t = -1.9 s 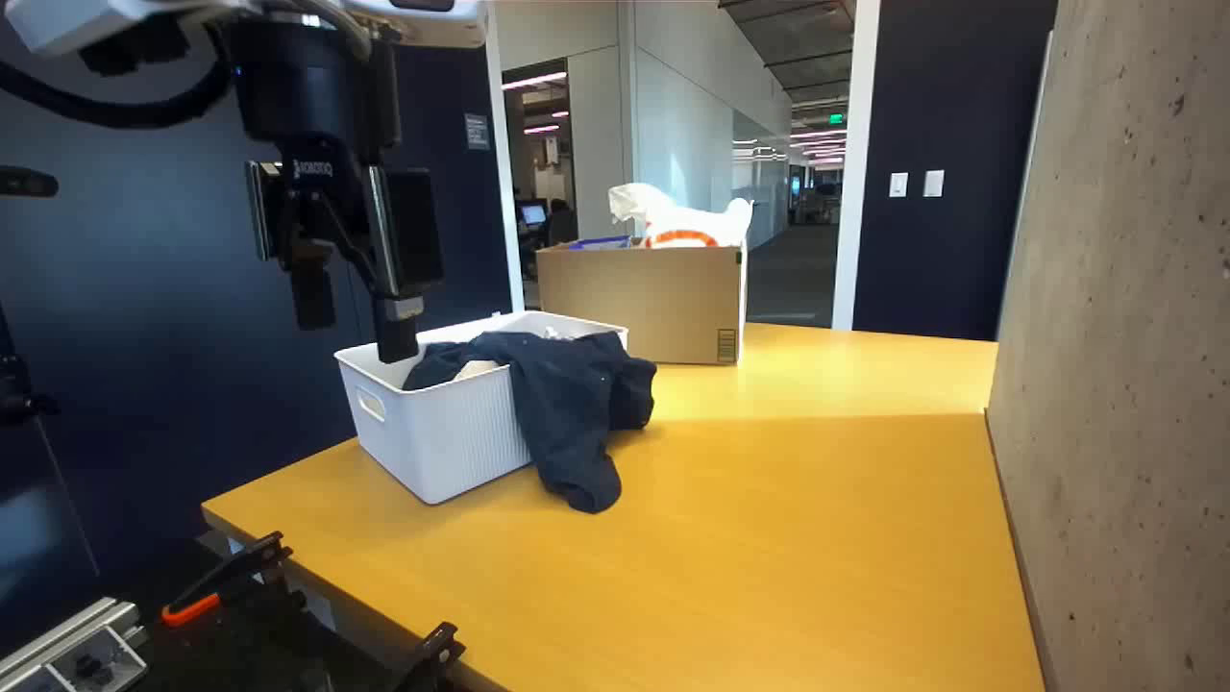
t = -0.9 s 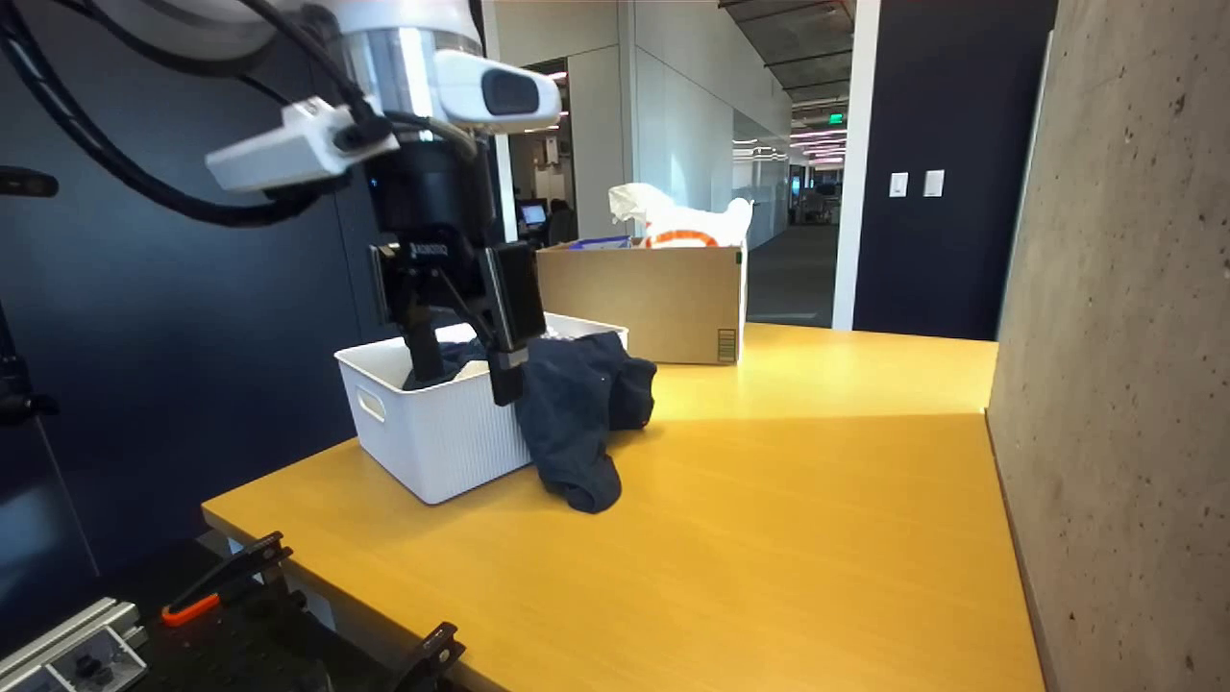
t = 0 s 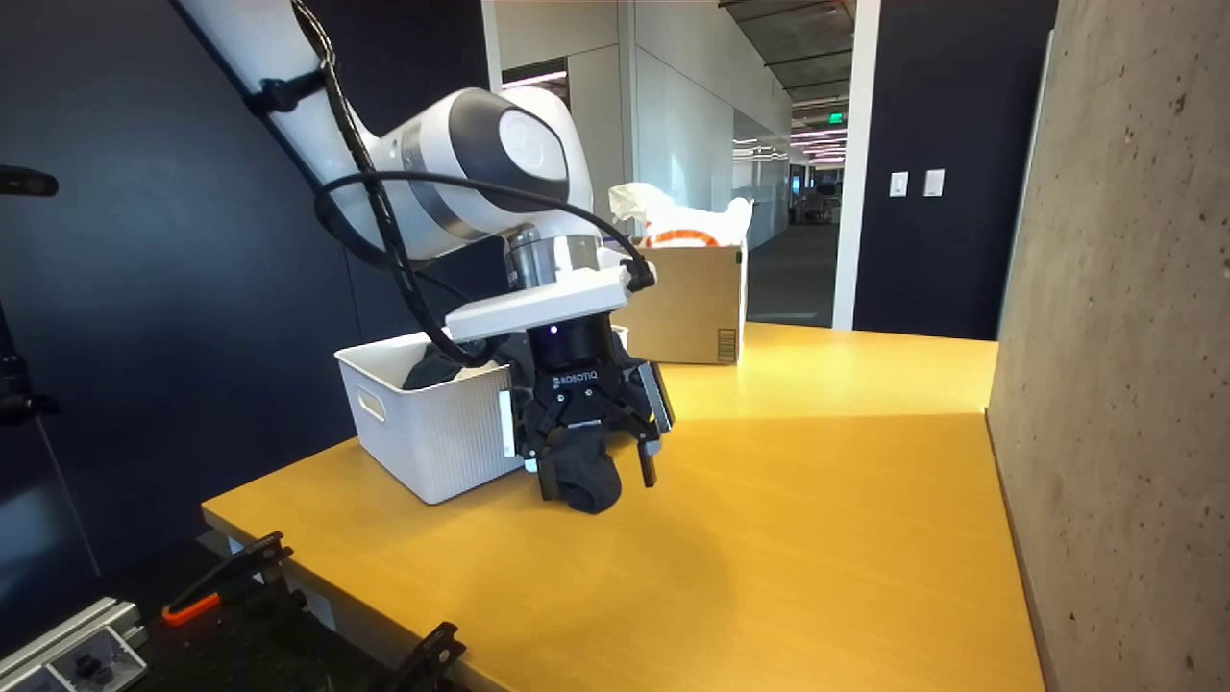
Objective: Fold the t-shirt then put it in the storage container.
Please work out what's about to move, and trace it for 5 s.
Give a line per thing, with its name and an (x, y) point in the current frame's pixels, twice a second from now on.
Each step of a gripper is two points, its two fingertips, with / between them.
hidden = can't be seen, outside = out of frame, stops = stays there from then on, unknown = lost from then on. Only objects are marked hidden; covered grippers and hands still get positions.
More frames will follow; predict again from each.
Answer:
dark navy t-shirt: (555, 400) (555, 400) (555, 400) (555, 400) (555, 400) (555, 400) (555, 400) (555, 400) (560, 391) (563, 372) (567, 352)
gripper: (646, 483)/(554, 495) (658, 454)/(582, 475) (645, 444)/(573, 465) (618, 476)/(546, 499) (618, 482)/(552, 517) (610, 459)/(555, 494) (604, 480)/(566, 505) (592, 490)/(585, 494) (615, 446)/(613, 447) (628, 355)/(625, 357) (624, 302)/(621, 304)

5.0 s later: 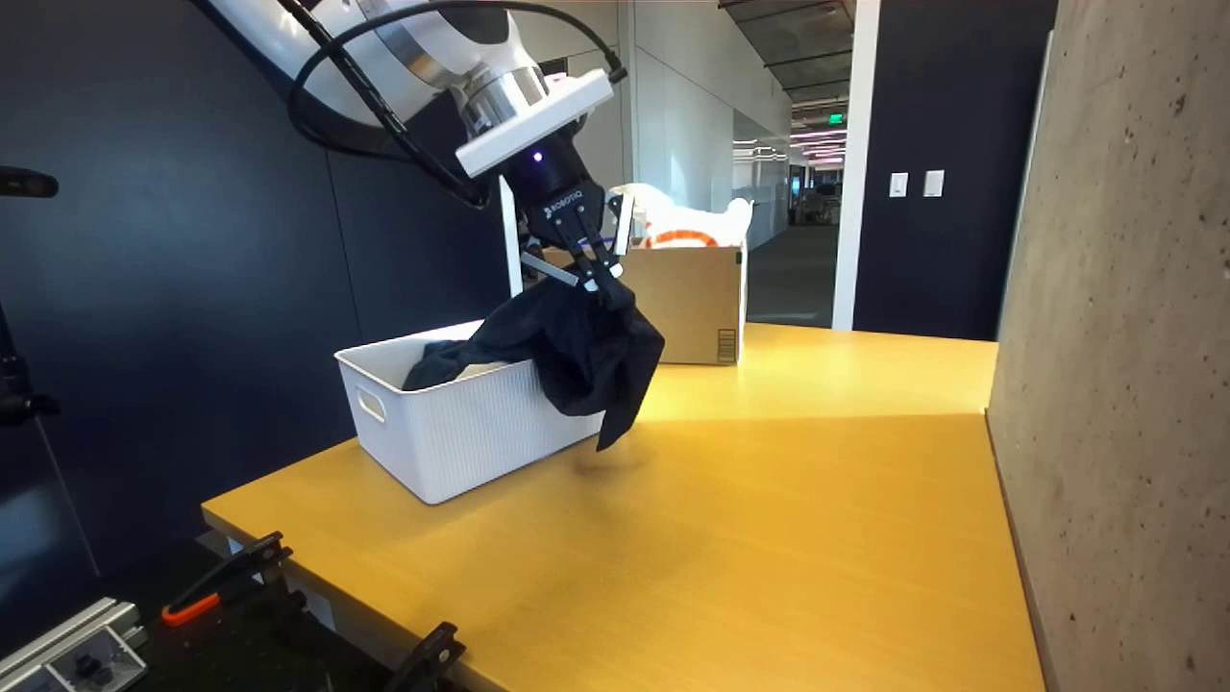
dark navy t-shirt: (567, 352) (603, 368) (674, 440) (748, 516) (830, 512) (784, 528) (694, 548) stops
gripper: (624, 302)/(621, 304) (698, 327)/(693, 330) (813, 395)/(806, 398) (950, 543)/(941, 544) (1112, 452)/(1100, 455) (1185, 431)/(1100, 458) (1055, 413)/(915, 461) (844, 438)/(737, 470) (698, 433)/(607, 467) (579, 360)/(506, 393) (555, 278)/(491, 307)

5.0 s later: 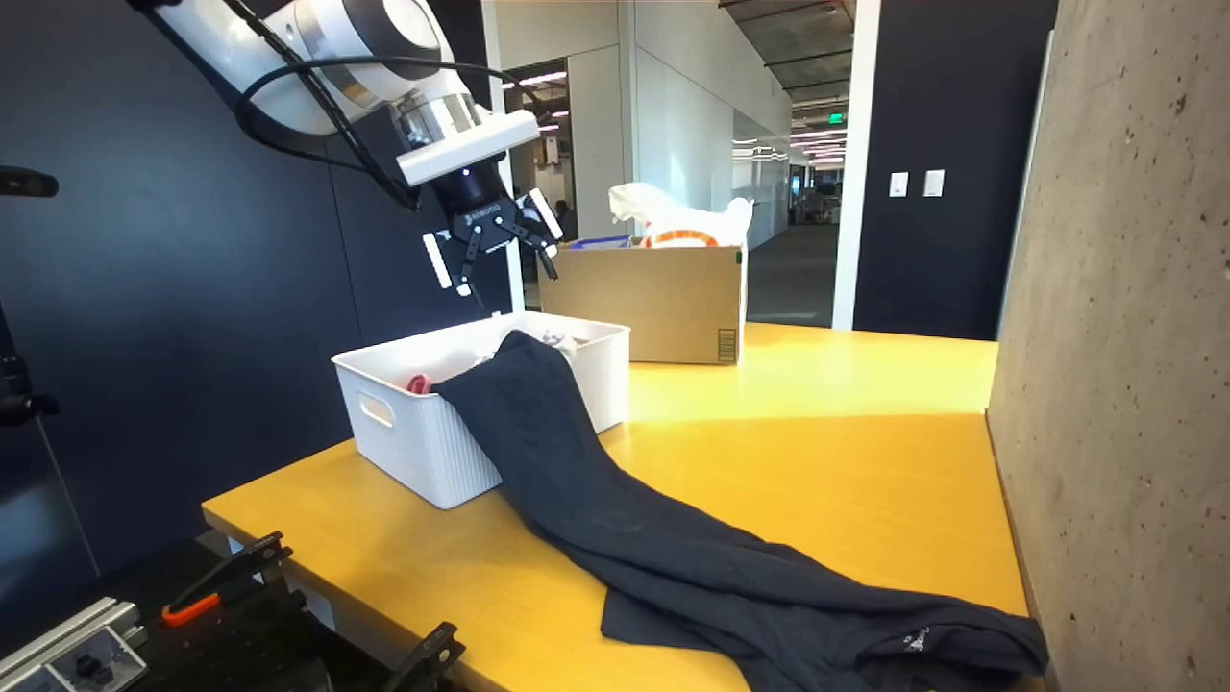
dark navy t-shirt: (694, 548) (694, 548) (694, 548) (694, 548) (692, 545) (685, 535) (682, 530) (705, 538) (749, 560) (786, 589) (801, 611)
gripper: (555, 278)/(491, 307) (580, 301)/(522, 325) (554, 332)/(499, 353) (538, 347)/(510, 358) (521, 348)/(519, 348) (502, 324)/(501, 324) (508, 309)/(506, 310) (611, 324)/(609, 325) (737, 363)/(734, 364) (859, 480)/(856, 480) (933, 549)/(888, 552)

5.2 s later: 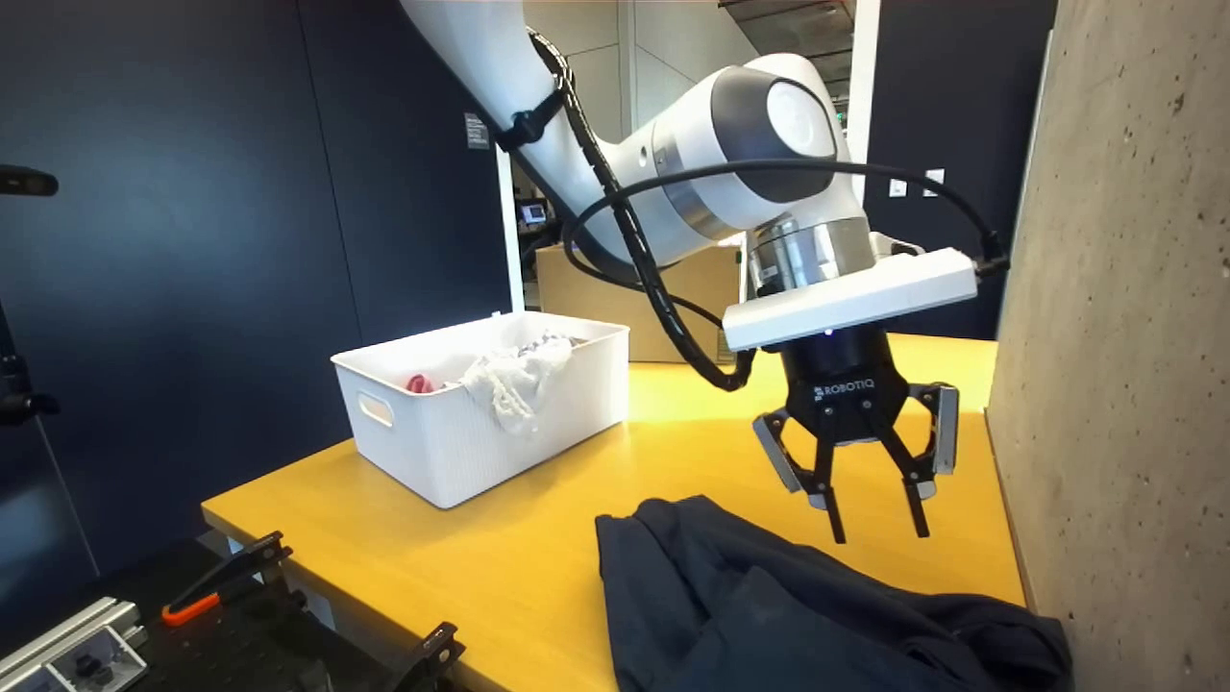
dark navy t-shirt: (801, 617) (801, 617) (801, 617) (801, 617) (801, 617) (795, 616) (775, 610) (702, 585) (630, 531) (634, 525) (727, 571)
gripper: (920, 538)/(847, 543) (761, 529)/(658, 527) (656, 517)/(561, 512) (634, 499)/(548, 499) (634, 531)/(550, 529) (625, 560)/(563, 556) (602, 566)/(588, 565) (573, 498)/(569, 498) (550, 434)/(546, 435) (594, 415)/(590, 416) (687, 432)/(682, 433)

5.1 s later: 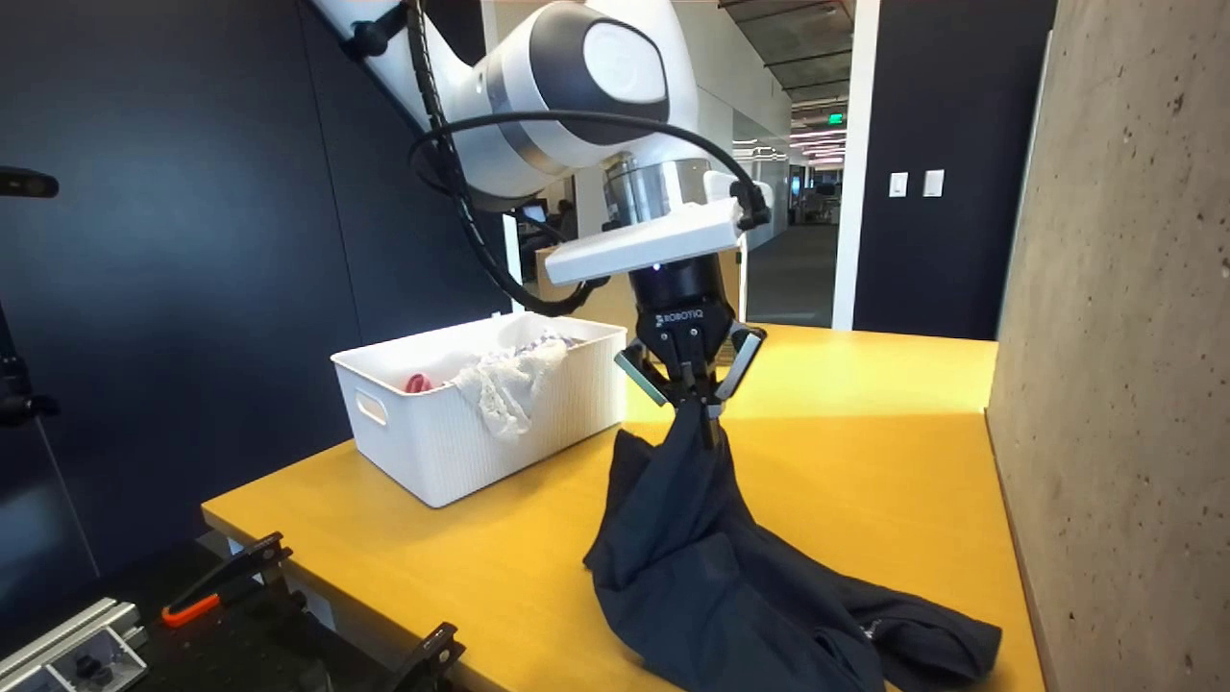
dark navy t-shirt: (753, 584) (755, 576) (656, 492) (615, 455) (637, 467) (653, 485) stops
gripper: (710, 446)/(705, 446) (698, 433)/(692, 433) (597, 344)/(593, 345) (584, 290)/(580, 291) (678, 331)/(673, 332) (687, 409)/(682, 409) (677, 459)/(673, 459) (661, 470)/(650, 470) (670, 435)/(619, 439) (660, 431)/(581, 433) (686, 446)/(608, 446)

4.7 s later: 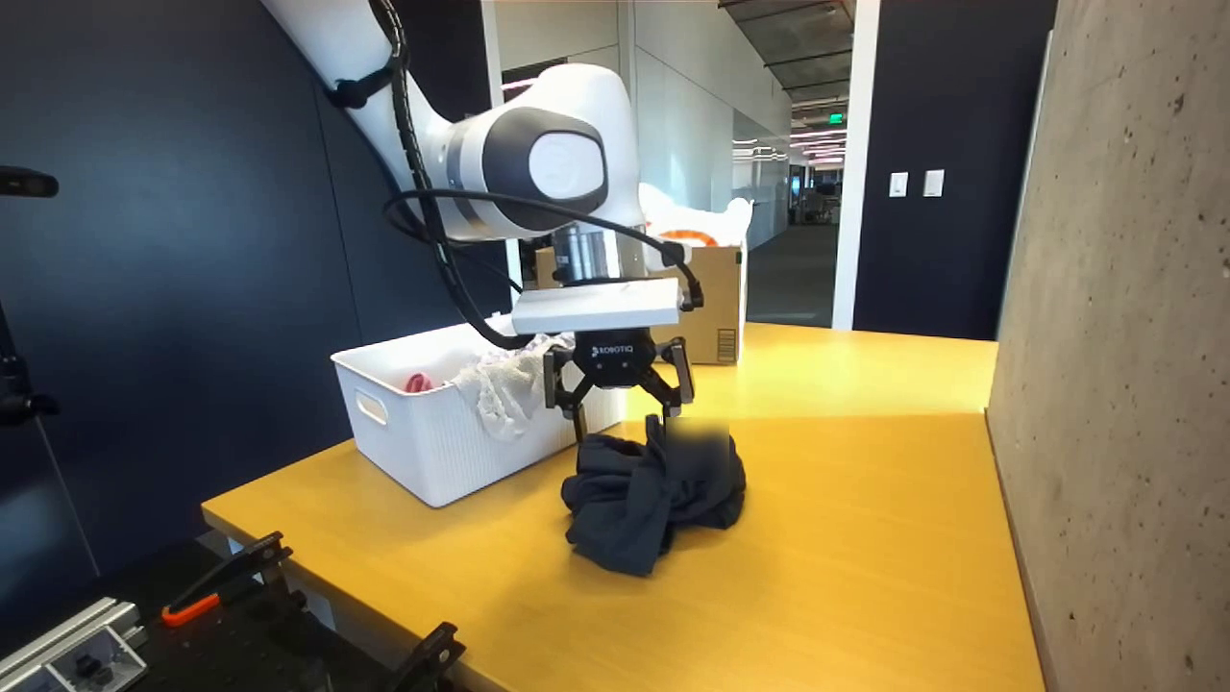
dark navy t-shirt: (652, 494) (652, 494) (653, 492) (656, 486) (654, 458) (641, 367) (584, 335) (506, 333) (490, 371) stops
white cloth: (504, 390) (504, 390) (504, 390) (504, 390) (504, 390) (504, 390) (504, 391) (505, 392) (502, 371) (495, 360) (492, 359)
gripper: (666, 438)/(586, 439) (690, 461)/(615, 460) (690, 494)/(626, 491) (677, 490)/(648, 489) (671, 481)/(650, 480) (663, 376)/(643, 377) (599, 223)/(580, 228) (502, 259)/(484, 262) (526, 392)/(509, 395) (538, 380)/(504, 386) (532, 309)/(475, 320)

